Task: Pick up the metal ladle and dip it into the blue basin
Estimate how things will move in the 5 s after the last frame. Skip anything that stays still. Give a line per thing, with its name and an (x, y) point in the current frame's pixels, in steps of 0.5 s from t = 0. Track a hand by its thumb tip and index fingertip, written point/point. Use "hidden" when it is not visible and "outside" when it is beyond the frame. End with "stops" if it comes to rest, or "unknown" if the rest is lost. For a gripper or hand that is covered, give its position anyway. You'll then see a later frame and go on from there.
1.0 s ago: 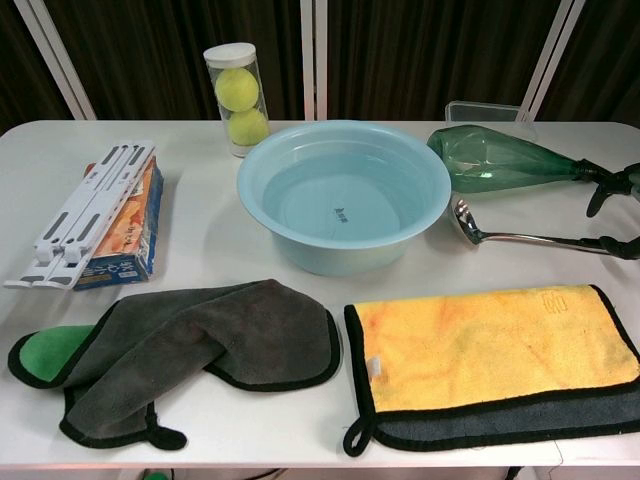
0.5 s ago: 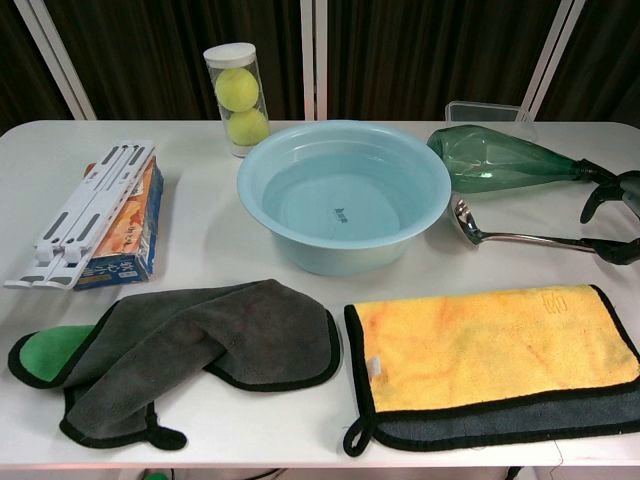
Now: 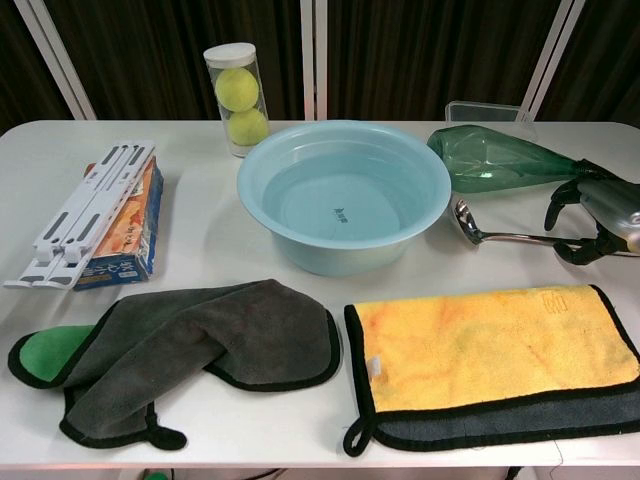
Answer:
metal ladle: (540, 235) (540, 235) (540, 235) (541, 233) (544, 228) (550, 216) (551, 185) (539, 142) (464, 111) (392, 142) (373, 172)
black and silver robot hand: (556, 245)/(548, 228) (556, 246)/(551, 234) (557, 247)/(554, 236) (558, 246)/(556, 237) (565, 239)/(565, 230) (578, 225)/(579, 215) (585, 196)/(585, 186) (582, 155)/(581, 145) (511, 116)/(510, 106) (433, 133)/(430, 121) (410, 160)/(407, 149)

